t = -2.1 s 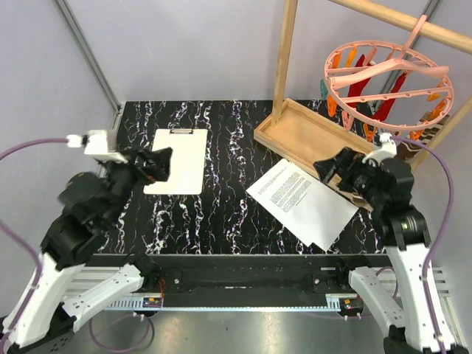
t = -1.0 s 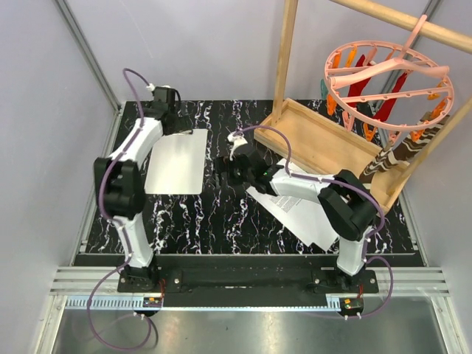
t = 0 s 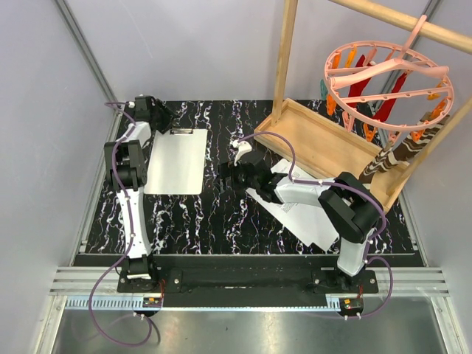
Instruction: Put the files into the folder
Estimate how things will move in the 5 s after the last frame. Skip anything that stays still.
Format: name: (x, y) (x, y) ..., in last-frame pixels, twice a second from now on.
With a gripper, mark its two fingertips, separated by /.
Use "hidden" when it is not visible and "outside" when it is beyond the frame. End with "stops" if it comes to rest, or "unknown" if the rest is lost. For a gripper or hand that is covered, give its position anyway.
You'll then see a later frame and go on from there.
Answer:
white clipboard: (177, 161) (184, 189) (193, 216) (193, 216) (192, 208) (189, 204) stops
printed paper sheet: (304, 204) (304, 204) (304, 204) (304, 204) (304, 204) (304, 204) (304, 204) (304, 204) (287, 204) stops
printed paper sheet: (296, 202) (296, 202) (296, 202) (296, 202) (296, 202) (296, 202) (296, 202) (296, 202) (281, 198) stops
robot's left gripper: (172, 125)/(179, 116) (170, 153)/(177, 144) (163, 164)/(184, 159) (167, 177)/(186, 183) (172, 181)/(180, 182) (149, 186)/(162, 185) (221, 163)/(241, 166) (279, 196)/(295, 198) (263, 190)/(278, 188) stops
robot's right gripper: (214, 183)/(233, 177) (212, 186)/(231, 180) (209, 191)/(228, 186) (211, 193)/(229, 186) (212, 193)/(230, 187) (216, 190)/(235, 185) (286, 184)/(309, 193) (315, 214)/(334, 232) (319, 219)/(338, 239) (305, 223)/(323, 242) (295, 216)/(311, 235)

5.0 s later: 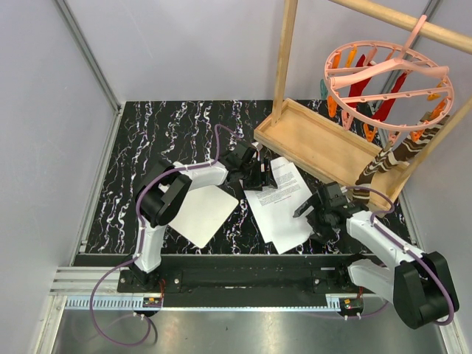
white clipboard: (189, 204) (189, 204) (189, 204) (189, 204) (189, 204) (189, 204) (189, 204) (189, 203) (191, 197) (192, 193) (192, 193)
printed paper sheet: (283, 204) (279, 199) (281, 201) (282, 201) (282, 195) (283, 186) (240, 176) (232, 168) (253, 173) (247, 162) (203, 159)
robot's left gripper: (261, 189)/(276, 187) (261, 189)/(276, 187) (261, 189)/(276, 187) (262, 190)/(276, 187) (266, 198)/(281, 197) (212, 155)/(230, 153) (169, 223)/(178, 218) (170, 241)/(178, 234) (194, 228)/(202, 221) (193, 219)/(208, 209) (136, 180)/(156, 166)
robot's right gripper: (295, 216)/(311, 235) (289, 200)/(303, 217) (291, 210)/(303, 229) (303, 218)/(309, 225) (313, 196)/(313, 196) (302, 183)/(302, 183) (232, 167)/(232, 167) (256, 161)/(256, 161) (258, 161)/(258, 161) (243, 152)/(243, 152) (207, 149)/(207, 149)

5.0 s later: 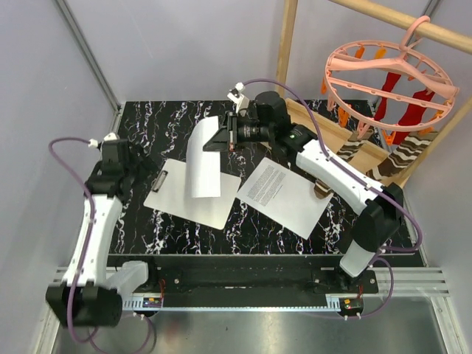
printed paper sheet: (203, 158) (204, 197) (209, 201) (209, 199) (209, 198) (207, 196) (204, 194) (202, 191) stops
robot's left gripper: (136, 181)/(156, 166) (143, 182)/(163, 177) (146, 178)/(164, 178) (152, 178)/(161, 179) (154, 187)/(161, 187) (149, 194)/(164, 192) (154, 193)/(160, 193) (155, 196)/(160, 195) (156, 196)/(161, 196) (153, 198)/(164, 196) (152, 192)/(162, 190)
robot's right gripper: (205, 149)/(205, 149) (232, 187)/(232, 187) (239, 194)/(239, 194) (242, 194)/(242, 194) (239, 193)/(242, 194) (238, 192)/(238, 192) (235, 190)/(235, 190) (231, 186)/(231, 186) (230, 186)/(230, 186) stops

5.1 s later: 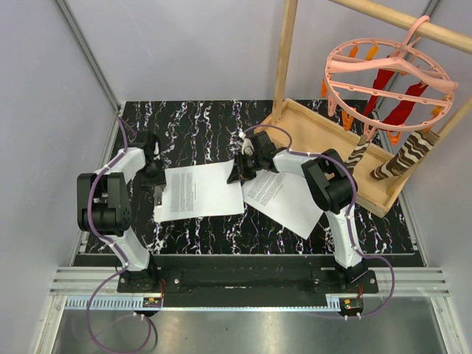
robot's left gripper: (153, 191)/(162, 189) (154, 194)/(162, 193) (156, 194)/(162, 193) (157, 194)/(163, 193) (158, 195)/(164, 193) (160, 195)/(165, 193) (161, 195)/(166, 193) (153, 190)/(163, 188) (232, 163)/(242, 164) (279, 189)/(287, 190) (277, 188)/(285, 189)
robot's right gripper: (228, 183)/(230, 183) (228, 183)/(230, 183) (223, 183)/(226, 183) (225, 184)/(225, 184) (226, 183)/(226, 183) (226, 183)/(226, 183) (222, 183)/(222, 183) (212, 180)/(224, 181) (274, 166)/(298, 168) (310, 206)/(331, 220) (305, 204)/(324, 219)

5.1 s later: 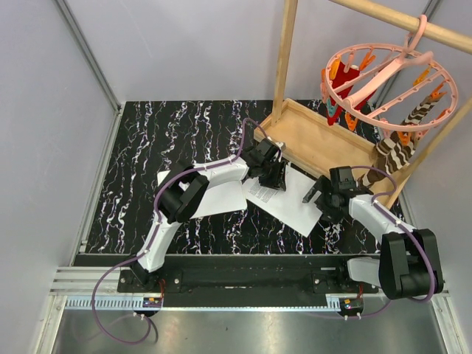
printed paper sheet: (287, 195) (282, 192) (279, 190) (281, 192) (279, 190) (277, 187) (279, 190) (283, 192) (281, 192) (247, 179) (186, 167)
robot's left gripper: (277, 188)/(285, 189) (277, 188)/(285, 189) (278, 188)/(286, 189) (278, 188)/(286, 189) (279, 189)/(287, 190) (279, 189)/(286, 189) (279, 189)/(286, 189) (278, 188)/(286, 189) (263, 173)/(273, 175) (162, 159)/(182, 155) (123, 183)/(145, 169)
robot's right gripper: (304, 202)/(322, 217) (294, 193)/(310, 208) (292, 186)/(306, 200) (300, 183)/(315, 199) (288, 181)/(302, 193) (286, 178)/(295, 188) (295, 186)/(306, 198) (302, 197)/(306, 201) (305, 194)/(305, 194) (244, 179)/(244, 179) (165, 167)/(165, 167)

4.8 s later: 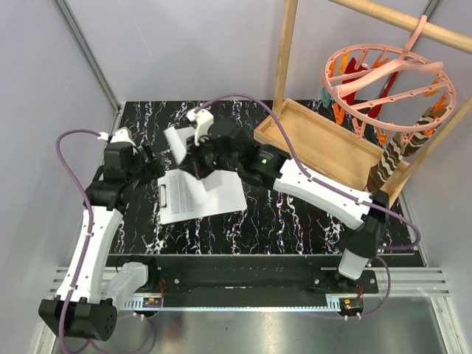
white clipboard: (201, 191) (201, 191) (201, 191) (201, 191) (201, 191) (201, 191) (201, 191) (201, 191) (202, 191) (207, 192) (212, 191)
printed paper sheet: (202, 192) (202, 192) (202, 192) (202, 192) (202, 192) (202, 192) (202, 192) (202, 192) (203, 192) (207, 192) (212, 192)
printed paper sheet: (187, 162) (186, 174) (207, 191) (208, 191) (209, 191) (209, 191) (209, 192) (209, 192) (210, 191) (215, 192) (214, 187)
robot's left gripper: (139, 174)/(161, 166) (122, 189)/(143, 175) (145, 194)/(163, 187) (152, 195)/(169, 191) (158, 195)/(170, 193) (159, 193)/(167, 191) (155, 195)/(168, 193) (157, 195)/(168, 193) (161, 194)/(167, 193) (167, 195)/(172, 194) (171, 194)/(176, 193)
robot's right gripper: (182, 166)/(182, 166) (210, 166)/(210, 166) (230, 179)/(230, 179) (230, 178)/(230, 178) (230, 179)/(230, 179) (231, 179)/(231, 179) (231, 179)/(231, 179) (232, 180)/(232, 180) (232, 179)/(232, 179) (239, 183)/(239, 183) (241, 181)/(241, 181)

